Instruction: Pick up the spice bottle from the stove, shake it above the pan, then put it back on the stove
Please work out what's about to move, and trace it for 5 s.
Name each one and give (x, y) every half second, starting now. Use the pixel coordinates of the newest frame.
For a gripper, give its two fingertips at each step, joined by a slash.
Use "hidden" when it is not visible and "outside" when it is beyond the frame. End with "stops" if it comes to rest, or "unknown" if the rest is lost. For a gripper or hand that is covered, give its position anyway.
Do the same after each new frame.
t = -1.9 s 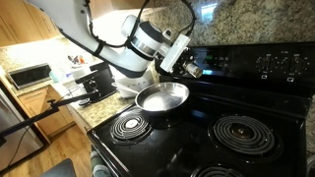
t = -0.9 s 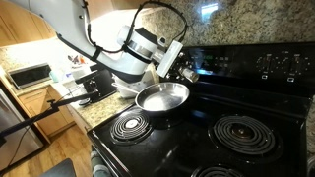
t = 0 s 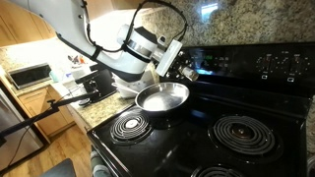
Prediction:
spice bottle with black cap: (188, 73) (191, 73) (193, 74) (189, 74) (189, 75) (192, 75) (190, 75) (183, 77) (178, 76) (175, 74) (179, 70)
gripper: (193, 70)/(189, 77) (192, 70)/(187, 77) (200, 70)/(195, 77) (193, 71)/(189, 78) (191, 72)/(187, 80) (200, 71)/(195, 79) (193, 72)/(189, 79) (186, 74)/(182, 81) (185, 71)/(179, 76) (178, 71)/(172, 75) (183, 68)/(176, 71)

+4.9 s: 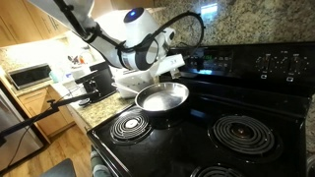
spice bottle with black cap: (174, 71) (190, 69) (191, 72) hidden hidden hidden hidden hidden hidden hidden hidden
gripper: (179, 68)/(172, 71) (195, 67)/(187, 70) (196, 69)/(188, 71) (194, 73)/(186, 73) (197, 76)/(189, 76) (201, 78)/(194, 79) (200, 79)/(193, 79) (198, 80)/(190, 80) (202, 88)/(195, 88) (205, 91)/(197, 90) (208, 92)/(201, 92)

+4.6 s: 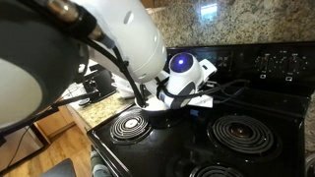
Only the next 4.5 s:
gripper: (206, 91)/(198, 90) (209, 93)/(201, 92) (212, 95)/(204, 95) (216, 96)/(199, 95) (219, 89)/(202, 90) (222, 81)/(205, 85) (218, 80)/(201, 85) (220, 74)/(202, 81) (218, 61)/(200, 71) (194, 66)/(177, 75)

